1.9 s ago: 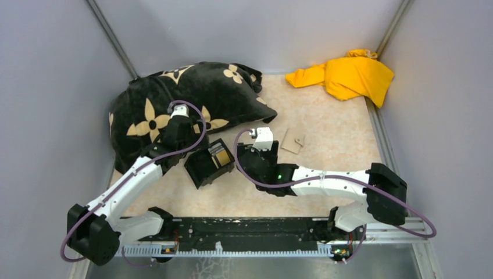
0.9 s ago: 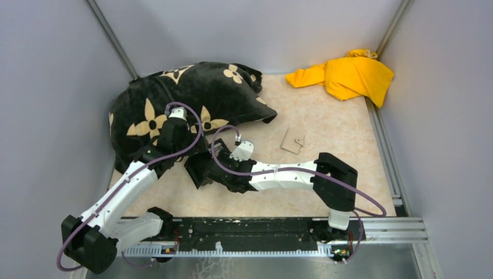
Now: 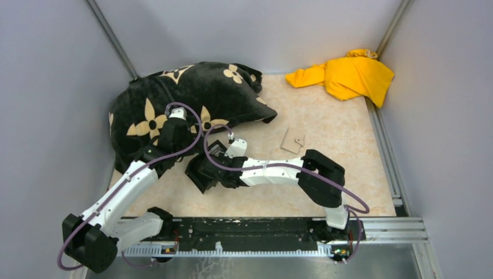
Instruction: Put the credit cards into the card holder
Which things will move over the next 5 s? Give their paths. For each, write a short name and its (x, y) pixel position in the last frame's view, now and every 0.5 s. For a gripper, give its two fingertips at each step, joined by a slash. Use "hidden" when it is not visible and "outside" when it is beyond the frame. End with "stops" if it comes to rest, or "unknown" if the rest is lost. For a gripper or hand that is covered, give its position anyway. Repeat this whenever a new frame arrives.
black card box: (209, 166) (220, 172) (229, 168) (230, 159) stops
gold credit card: hidden hidden (228, 153) (227, 145) (226, 144) (226, 143) hidden hidden hidden hidden hidden
robot's left gripper: (185, 146)/(206, 142) (185, 146)/(206, 142) (188, 150)/(208, 146) (191, 154)/(211, 149) (191, 159)/(209, 152) (190, 164)/(207, 155) stops
robot's right gripper: (220, 166)/(227, 168) (233, 164)/(237, 164) (235, 149)/(238, 148) (234, 137)/(236, 136) (226, 131)/(234, 127) (217, 139)/(225, 133) (216, 144)/(224, 138) (216, 147)/(225, 141) (217, 145)/(225, 140) (216, 147)/(223, 143) (216, 147)/(221, 144)

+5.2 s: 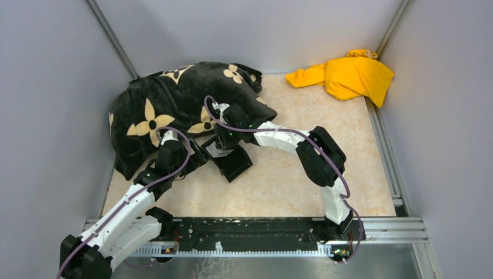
gold credit card: hidden hidden (221, 146) (222, 143) (224, 138) (233, 138) (243, 153) (241, 150) (243, 149) (244, 146) (246, 140)
robot's left gripper: (193, 163)/(208, 154) (193, 164)/(209, 154) (194, 164)/(209, 154) (194, 163)/(210, 154) (197, 150)/(213, 143) (205, 133)/(221, 134) (224, 136)/(234, 143) (233, 141)/(239, 147) (239, 146)/(240, 148) (240, 147)/(240, 147) (241, 140)/(241, 140)
robot's right gripper: (216, 147)/(221, 145) (215, 148)/(218, 146) (215, 148)/(218, 146) (220, 143)/(220, 142) (224, 134)/(224, 134) (240, 132)/(241, 132) (246, 144)/(246, 144) (244, 141)/(244, 141) (246, 138)/(246, 138) (247, 136)/(249, 135) (259, 129)/(267, 126)

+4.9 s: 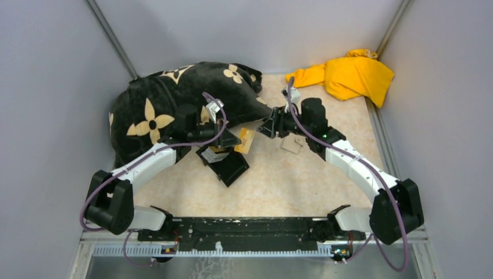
gold credit card: (245, 140) (251, 134) (253, 134) (255, 132) (255, 132) hidden hidden hidden hidden hidden hidden
robot's left gripper: (241, 141)/(241, 141) (247, 135)/(247, 135) (251, 136)/(251, 136) (252, 134)/(252, 134) (253, 130)/(257, 129) (261, 128)/(270, 129) (264, 132)/(267, 133) (272, 134)/(274, 134) (275, 137)/(276, 138) stops
robot's right gripper: (258, 128)/(266, 125) (260, 133)/(266, 132) (258, 133)/(263, 132) (256, 134)/(259, 134) (259, 134)/(259, 134) (281, 124)/(281, 124) (291, 135)/(292, 135) (294, 139)/(294, 139) (297, 139)/(298, 139) (302, 138)/(302, 138) (307, 141)/(307, 141)

